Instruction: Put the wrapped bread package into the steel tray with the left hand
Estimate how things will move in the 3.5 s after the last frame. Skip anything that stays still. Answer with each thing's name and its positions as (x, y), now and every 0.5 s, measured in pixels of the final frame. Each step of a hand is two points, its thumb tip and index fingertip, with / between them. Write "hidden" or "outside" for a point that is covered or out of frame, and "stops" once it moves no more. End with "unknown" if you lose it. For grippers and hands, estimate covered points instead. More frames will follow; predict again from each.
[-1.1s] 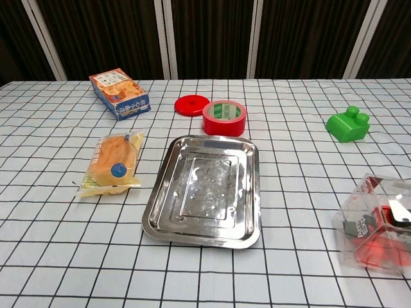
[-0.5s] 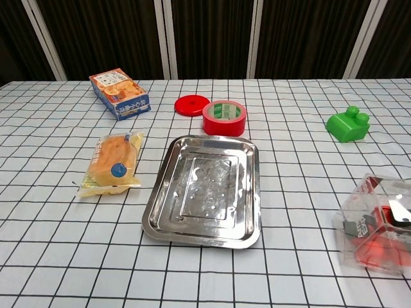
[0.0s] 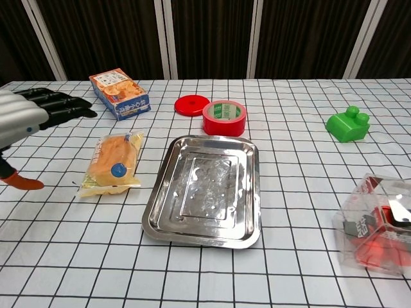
wrapped bread package: (113, 164) (113, 164) (107, 165) (101, 163) (123, 151) (198, 150) (207, 175) (184, 198)
left robot hand: (44, 186)/(97, 115) (81, 180)/(137, 123) (90, 195)/(140, 148) (94, 189)/(128, 156) (120, 176)/(150, 142) (191, 173)/(226, 135) (183, 188)/(240, 128) (119, 180)/(177, 101)

